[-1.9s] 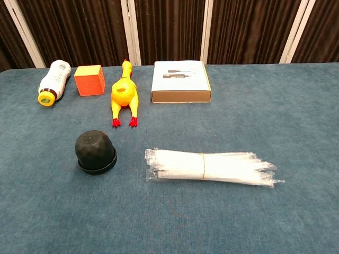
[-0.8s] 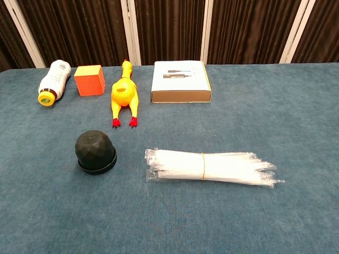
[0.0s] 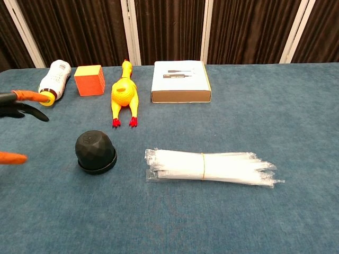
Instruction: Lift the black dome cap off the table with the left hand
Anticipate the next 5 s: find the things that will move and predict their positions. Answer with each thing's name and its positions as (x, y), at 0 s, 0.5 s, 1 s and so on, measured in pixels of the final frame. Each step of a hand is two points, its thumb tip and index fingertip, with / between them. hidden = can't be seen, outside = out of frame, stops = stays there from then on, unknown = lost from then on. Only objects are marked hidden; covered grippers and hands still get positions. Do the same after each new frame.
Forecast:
left robot hand: (25, 159)/(48, 99) (56, 171)/(68, 117) (75, 171)/(82, 119) (81, 177)/(88, 123) (81, 179)/(89, 125) (89, 179)/(98, 124) (87, 177)/(97, 121) (90, 179)/(99, 124) (97, 179)/(104, 124) (94, 174)/(101, 121) (96, 174)/(102, 122)

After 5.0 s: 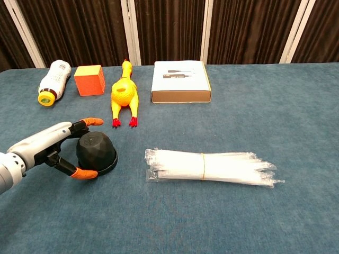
black dome cap: (96, 152) (92, 135) (92, 102) (115, 72) (49, 56) (57, 62) (47, 28) (58, 63) (50, 49) (55, 72) (45, 106)
black round base tray: (99, 160) (95, 144) (96, 113) (120, 86) (57, 69) (65, 75) (53, 36) (64, 71) (61, 65) (64, 85) (53, 117)
left robot hand: (96, 174)/(102, 122) (93, 158)/(97, 106) (93, 126)/(101, 77) (115, 101)/(126, 48) (51, 84)/(43, 26) (59, 91)/(52, 31) (44, 46)/(38, 13) (56, 82)/(53, 46) (56, 80)/(44, 19) (59, 100)/(49, 44) (46, 132)/(47, 81)

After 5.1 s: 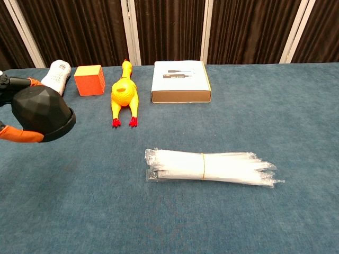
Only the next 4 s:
black dome cap: (42, 112) (50, 119) (73, 147) (69, 147) (69, 147) (68, 147) (77, 135) (103, 121) (122, 137)
black round base tray: (50, 122) (54, 129) (74, 155) (72, 155) (72, 155) (70, 155) (72, 152) stops
left robot hand: (42, 138)/(45, 87) (49, 142)/(55, 98) (70, 168)/(80, 127) (67, 169)/(82, 122) (59, 161)/(74, 115) (68, 155)/(80, 115) (79, 140)/(89, 102) (102, 127)/(113, 89) (111, 146)/(123, 102)

